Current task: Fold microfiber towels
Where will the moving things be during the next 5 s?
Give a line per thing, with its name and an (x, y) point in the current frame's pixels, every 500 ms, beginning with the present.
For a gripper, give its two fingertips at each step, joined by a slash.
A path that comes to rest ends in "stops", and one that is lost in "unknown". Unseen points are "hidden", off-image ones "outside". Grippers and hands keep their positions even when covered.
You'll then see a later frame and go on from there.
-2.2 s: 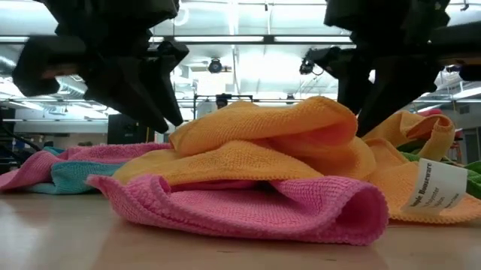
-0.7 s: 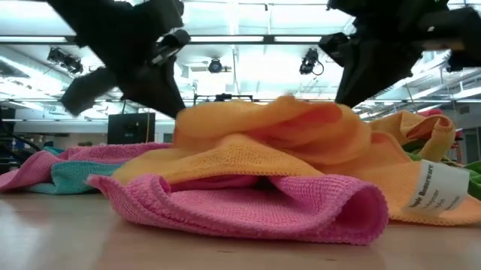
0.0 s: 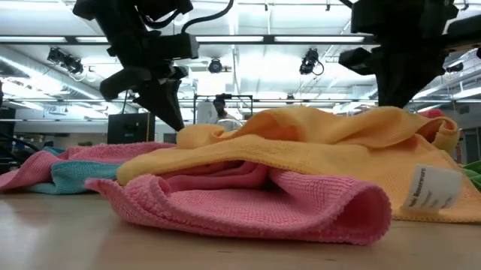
robot's left gripper: (180, 130)/(180, 130) (194, 113)/(187, 114) (195, 120)/(182, 117) (191, 133)/(188, 133) (143, 123)/(140, 124) (132, 142)/(127, 143) (112, 127)/(82, 124) (112, 110)/(89, 107) (116, 103)/(99, 100) (116, 103)/(101, 101) (119, 100)/(106, 98)
robot's right gripper: (382, 120)/(382, 120) (379, 118)/(374, 118) (374, 105)/(361, 108) (375, 97)/(362, 100) (383, 94)/(371, 97) (381, 90)/(369, 93) (366, 78)/(353, 85) (373, 125)/(354, 122) (325, 153)/(316, 144) (338, 158)/(318, 148) (313, 166)/(303, 159)

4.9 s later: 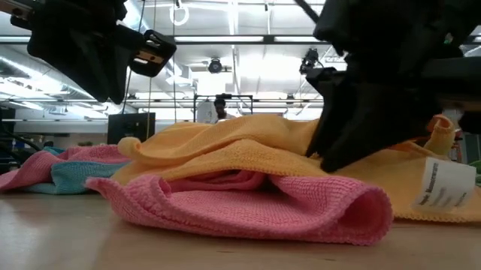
robot's left gripper: (119, 101)/(106, 99) (118, 100)/(107, 98) (118, 100)/(108, 98) (118, 101)/(107, 99) (117, 100)/(108, 99) (117, 100)/(108, 99) (117, 101)/(108, 99) (116, 101)/(108, 99) (99, 114)/(93, 113) (106, 108)/(99, 107) (108, 106)/(102, 104)
robot's right gripper: (320, 168)/(307, 159) (311, 163)/(307, 160) (308, 161)/(301, 159) (310, 160)/(304, 160) (312, 159)/(306, 162) (311, 156)/(306, 161) (305, 150)/(302, 157) (304, 155)/(302, 157) (303, 118)/(301, 119) (316, 132)/(309, 134) (308, 150)/(302, 149)

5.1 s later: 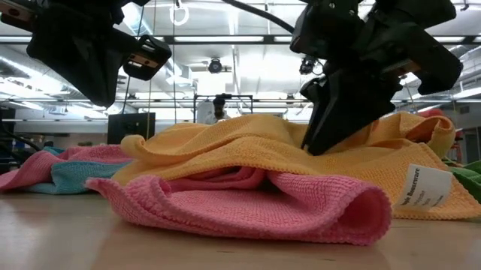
orange microfiber towel with white tag: (303, 158) (303, 157) (306, 153) (311, 152) (308, 158) (304, 164) (304, 164) (304, 165) (303, 165) (286, 155) (257, 145)
robot's left gripper: (108, 105)/(102, 104) (108, 106)/(101, 105) (104, 108)/(100, 107) (124, 112)/(119, 112) (125, 114)/(118, 114) (116, 116)/(105, 115) (121, 115)/(84, 119) (134, 158)/(97, 180) (145, 166)/(123, 186) (111, 150)/(109, 152) (56, 103)/(49, 102)
robot's right gripper: (311, 153)/(304, 152) (314, 158)/(314, 158) (322, 109)/(322, 109) outside (466, 118)/(466, 118) outside outside/(441, 118) (407, 74)/(382, 90) (405, 79)/(382, 94) (372, 83)/(357, 92) (369, 62)/(351, 77)

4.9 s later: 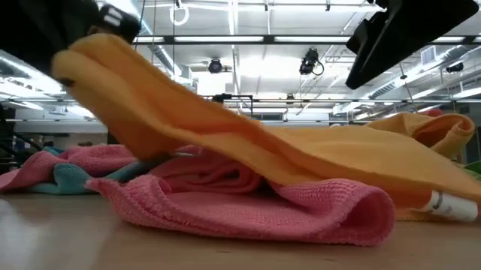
orange microfiber towel with white tag: (263, 141) (233, 161) (232, 160) (231, 160) (229, 162) (230, 165) (233, 164) (235, 163) stops
robot's left gripper: (64, 83)/(61, 83) (14, 191)/(1, 195) (36, 131)/outside (81, 165)/(41, 176) (14, 169)/outside outside (22, 106)/outside (70, 174)/outside (75, 172)/(34, 199) (78, 164)/(37, 191) (37, 200)/(32, 203)
robot's right gripper: (368, 74)/(351, 85) (363, 56)/(349, 69) (362, 58)/(348, 70) (349, 47)/(337, 60) (283, 145)/(279, 143) (273, 167)/(273, 165) (272, 166)/(273, 164) (270, 164)/(271, 163) (267, 161)/(269, 160) (266, 161)/(268, 160) (266, 149)/(267, 149)

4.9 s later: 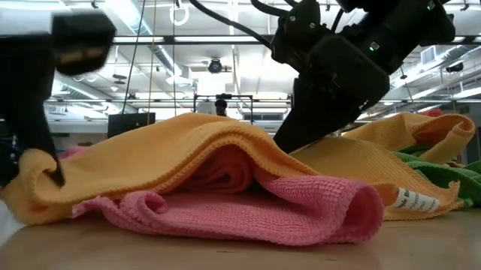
orange microfiber towel with white tag: (234, 163) (250, 156) (261, 149) (265, 147) (267, 147) (266, 143) (265, 133) (267, 131) (267, 131) (280, 90) (289, 64)
robot's left gripper: (51, 192)/(33, 201) (102, 101)/(99, 100) (167, 90)/(165, 88) (179, 72)/(178, 70) (187, 70)/(186, 68) (171, 86)/(152, 73) (163, 103)/(147, 106) (150, 134)/(144, 143) (139, 142)/(137, 143) (153, 14)/(150, 13) outside
robot's right gripper: (265, 157)/(267, 157) (244, 51)/(245, 63) (204, 1)/(213, 34) (152, 58)/(185, 85) (166, 80)/(192, 93) (188, 76)/(190, 78) (206, 60)/(207, 61) (213, 55)/(214, 56) (212, 56)/(213, 58) outside outside

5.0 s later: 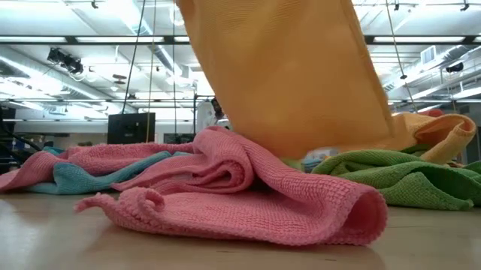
orange microfiber towel with white tag: (289, 64) (259, 34) (224, 41) (192, 56) (189, 72) (187, 89) (184, 105) (194, 127) (205, 149) (204, 156) (199, 162)
robot's left gripper: outside outside outside outside outside outside outside (94, 64)/(89, 63) (110, 108)/(106, 108) (124, 112)/(114, 112) (119, 88)/(91, 85)
robot's right gripper: outside outside outside outside outside outside outside (292, 95)/(290, 96) (296, 121)/(295, 122) (296, 128)/(291, 131) (311, 74)/(300, 84)

